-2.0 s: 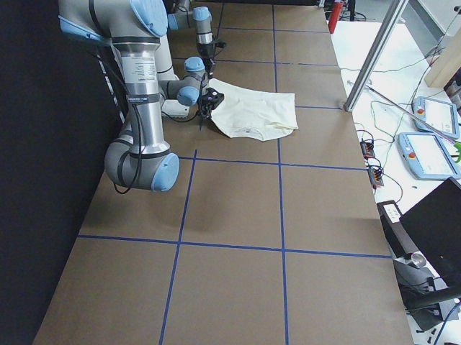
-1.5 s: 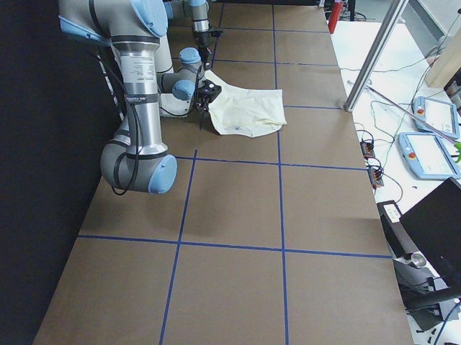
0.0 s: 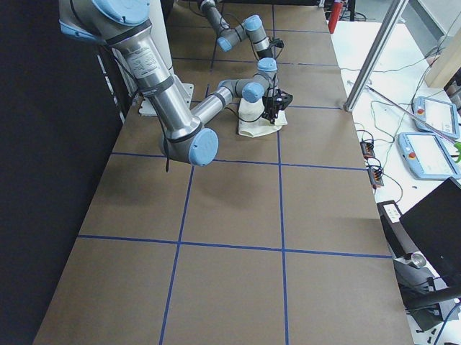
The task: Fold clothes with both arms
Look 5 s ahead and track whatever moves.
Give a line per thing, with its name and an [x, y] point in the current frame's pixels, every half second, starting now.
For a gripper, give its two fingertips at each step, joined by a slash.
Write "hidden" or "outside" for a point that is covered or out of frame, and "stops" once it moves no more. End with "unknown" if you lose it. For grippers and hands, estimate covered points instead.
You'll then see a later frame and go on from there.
robot's left gripper: [276, 80]/[276, 80] [281, 75]/[284, 75] [276, 76]/[276, 76] [266, 84]/[266, 84] [252, 91]/[252, 91] [232, 88]/[232, 88] [237, 83]/[237, 83] [248, 90]/[248, 90] [242, 97]/[242, 97] [236, 94]/[236, 94] [230, 94]/[230, 94]
robot's right gripper: [273, 123]/[272, 124] [274, 129]/[273, 129] [274, 127]/[274, 127] [274, 126]/[274, 126] [274, 126]/[274, 126] [274, 126]/[274, 126] [280, 119]/[277, 124] [288, 110]/[280, 123] stops

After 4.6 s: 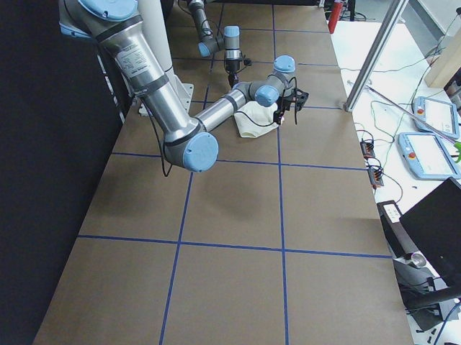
robot's left gripper: [234, 95]/[234, 95] [230, 93]/[230, 93] [228, 86]/[228, 86] [232, 71]/[232, 71] [250, 47]/[250, 47] [270, 16]/[270, 16] outside outside outside stops
robot's right gripper: [287, 111]/[279, 124] [287, 110]/[279, 123] [286, 110]/[278, 123] [281, 122]/[274, 136] [276, 149]/[273, 165] [277, 191]/[277, 212] [278, 210]/[278, 233] [279, 211]/[279, 234] [276, 213]/[277, 236] [279, 212]/[281, 235] [281, 200]/[282, 224]

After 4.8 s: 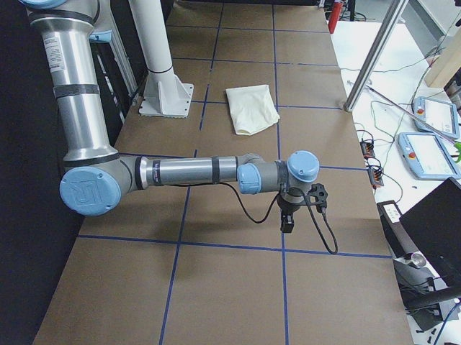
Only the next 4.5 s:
robot's right gripper: [282, 205]/[283, 229] [281, 199]/[282, 222] [280, 199]/[281, 222] [275, 206]/[275, 229] [269, 211]/[272, 234] [269, 212]/[272, 236] [269, 213]/[272, 236] [268, 215]/[270, 239] [265, 218]/[266, 243] [267, 215]/[269, 240]

